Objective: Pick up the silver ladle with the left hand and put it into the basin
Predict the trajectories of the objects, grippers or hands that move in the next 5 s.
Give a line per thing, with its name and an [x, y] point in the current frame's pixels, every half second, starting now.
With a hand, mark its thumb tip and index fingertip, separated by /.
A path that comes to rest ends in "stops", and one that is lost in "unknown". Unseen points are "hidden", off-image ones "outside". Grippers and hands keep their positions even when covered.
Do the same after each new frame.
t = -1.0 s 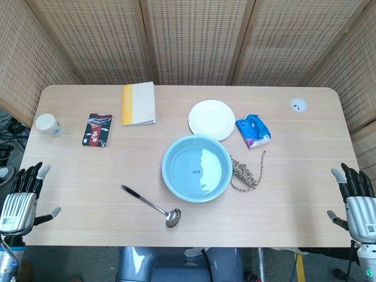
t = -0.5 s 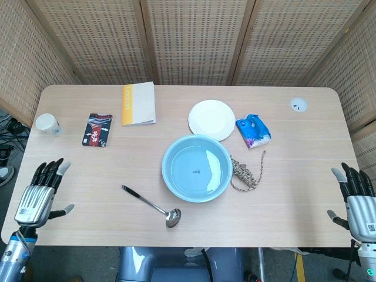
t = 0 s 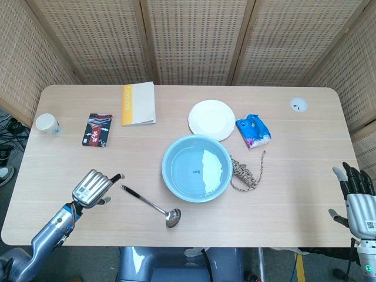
silver ladle with black handle: [153, 206] [153, 206] [153, 206] [153, 206] [153, 206] [152, 207] [148, 205] [151, 199] [160, 178] [174, 165] [185, 158]
left robot hand: [110, 199]/[124, 176] [122, 197]/[133, 183] [132, 196]/[141, 186] [137, 197]/[146, 188] [138, 198]/[147, 188] [138, 198]/[146, 189] [133, 194]/[140, 186] [134, 187]/[141, 178] [142, 169]/[147, 159] [157, 156]/[163, 144] [171, 149]/[177, 137]
right robot hand: [329, 210]/[334, 167] [329, 210]/[333, 167] [328, 210]/[332, 168] [328, 210]/[331, 168] [328, 210]/[331, 168] [328, 210]/[331, 169] [328, 211]/[331, 169] [328, 210]/[331, 168] [331, 209]/[336, 167] [336, 207]/[342, 164] [336, 206]/[341, 163]

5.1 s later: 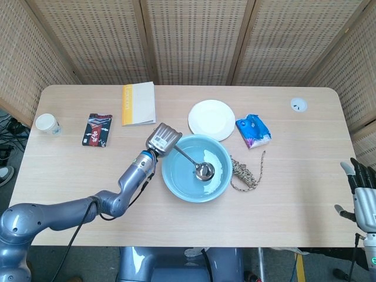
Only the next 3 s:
left robot hand: [173, 148]/[180, 136] [180, 149]/[186, 139] [183, 151]/[189, 140] [183, 151]/[189, 140] [181, 149]/[187, 139] [178, 146]/[184, 135] [176, 144]/[182, 132]

